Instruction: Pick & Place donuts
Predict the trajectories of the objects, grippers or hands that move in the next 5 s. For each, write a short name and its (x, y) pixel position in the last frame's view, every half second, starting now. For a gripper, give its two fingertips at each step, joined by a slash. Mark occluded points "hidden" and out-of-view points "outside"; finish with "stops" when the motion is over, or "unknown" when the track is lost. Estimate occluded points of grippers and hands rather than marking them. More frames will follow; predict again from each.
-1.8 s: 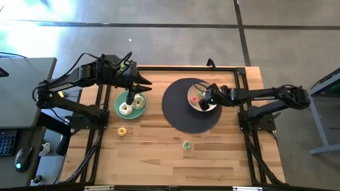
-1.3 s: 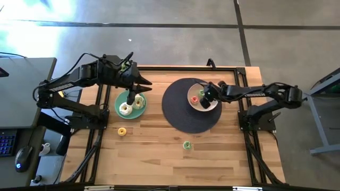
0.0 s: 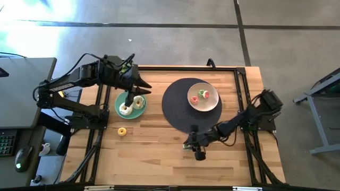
small green donut: (187, 145) (187, 145) (188, 145) (187, 130) (201, 103) (202, 103) hidden hidden hidden hidden hidden
robot's left gripper: (151, 88)/(151, 92) (151, 90)/(151, 94) (151, 89)/(151, 94) (151, 90)/(151, 95) (151, 90)/(151, 95) (152, 90)/(151, 95) (137, 92)/(136, 96) (123, 114)/(123, 115) (121, 128)/(122, 129) (122, 133)/(122, 135) (122, 132)/(123, 136)
robot's right gripper: (184, 149)/(183, 144) (186, 145)/(186, 141) (187, 145)/(187, 144) (184, 126)/(184, 126) (200, 101)/(200, 101) (200, 101)/(202, 99) (179, 101)/(181, 98) (168, 109)/(169, 106) stops

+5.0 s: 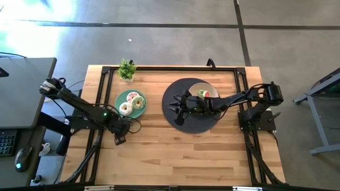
small yellow donut: hidden (139, 135) (147, 132) (157, 128) (161, 126) (165, 125) (166, 128) (191, 92) hidden hidden hidden
robot's left gripper: (122, 132)/(123, 136) (128, 135)/(128, 136) (148, 133)/(148, 133) (159, 132)/(159, 132) (163, 129)/(163, 129) (164, 124)/(164, 126) (165, 120)/(164, 124) (162, 115)/(162, 121) (162, 115)/(162, 121) (162, 115)/(162, 121) (160, 111)/(160, 118)
robot's right gripper: (169, 108)/(170, 105) (167, 117)/(167, 113) (165, 128)/(164, 122) (165, 129)/(163, 122) (165, 128)/(164, 122) (165, 127)/(164, 123) (166, 127)/(166, 126) (190, 94)/(190, 93) (210, 97)/(210, 96) (206, 100)/(208, 97) (206, 104)/(209, 98)

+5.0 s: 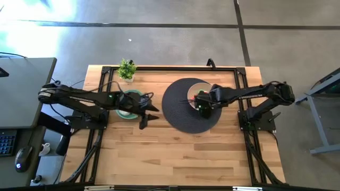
robot's left gripper: (160, 111)/(160, 118) (135, 97)/(136, 104) (127, 102)/(127, 108) (129, 105)/(127, 112) (133, 110)/(132, 116) stops
robot's right gripper: (206, 104)/(209, 98) (205, 99)/(208, 93) (209, 110)/(209, 102) (217, 109)/(218, 101) (216, 107)/(218, 100) (216, 111)/(217, 104) (216, 114)/(216, 106) (215, 105)/(217, 99) stops

